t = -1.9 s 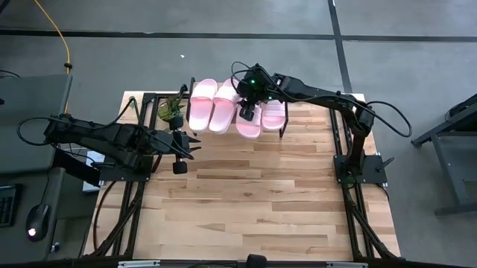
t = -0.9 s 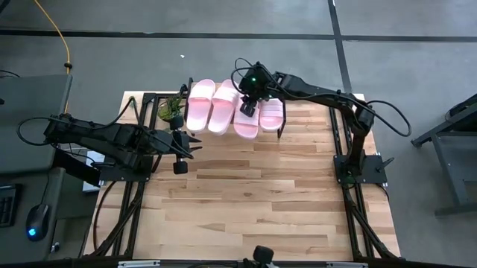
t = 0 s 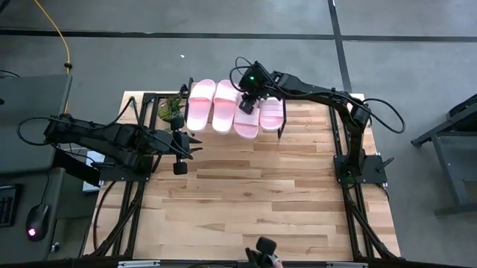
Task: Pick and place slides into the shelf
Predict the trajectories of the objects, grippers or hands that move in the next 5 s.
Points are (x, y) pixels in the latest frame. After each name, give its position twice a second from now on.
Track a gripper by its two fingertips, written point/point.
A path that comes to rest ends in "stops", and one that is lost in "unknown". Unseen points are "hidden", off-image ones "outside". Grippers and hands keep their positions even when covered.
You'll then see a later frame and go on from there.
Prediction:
robot's left gripper: (202, 143)/(202, 148) (202, 143)/(202, 147) (196, 138)/(196, 142) (183, 134)/(183, 139) (181, 134)/(181, 139) (182, 135)/(182, 139) (179, 130)/(179, 135) (167, 132)/(166, 136) (166, 134)/(165, 139) (165, 139)/(164, 144) (165, 151)/(163, 155)
robot's right gripper: (243, 97)/(246, 92) (237, 93)/(239, 88) (234, 94)/(235, 89) (242, 103)/(242, 99) (254, 124)/(252, 121) (249, 116)/(248, 112) (250, 112)/(249, 108) (294, 109)/(292, 104) (325, 119)/(323, 113) (343, 128)/(341, 123) (334, 139)/(332, 134)

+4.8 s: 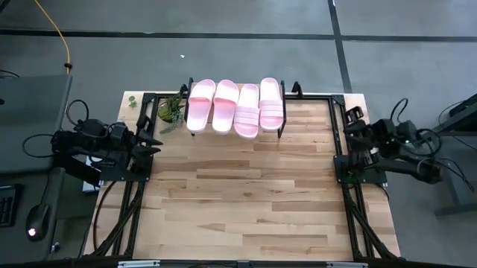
robot's left gripper: (163, 144)/(162, 149) (171, 154)/(169, 158) (174, 157)/(172, 161) (177, 157)/(176, 161) (186, 161)/(185, 165) (186, 162)/(185, 166) (188, 163)/(187, 167) stops
robot's right gripper: (343, 135)/(341, 129) (337, 151)/(335, 146) (334, 161)/(332, 156) (323, 160)/(322, 155) (314, 160)/(312, 155) (306, 162)/(304, 158) (306, 166)/(305, 161) (299, 163)/(298, 159) (297, 166)/(296, 162) stops

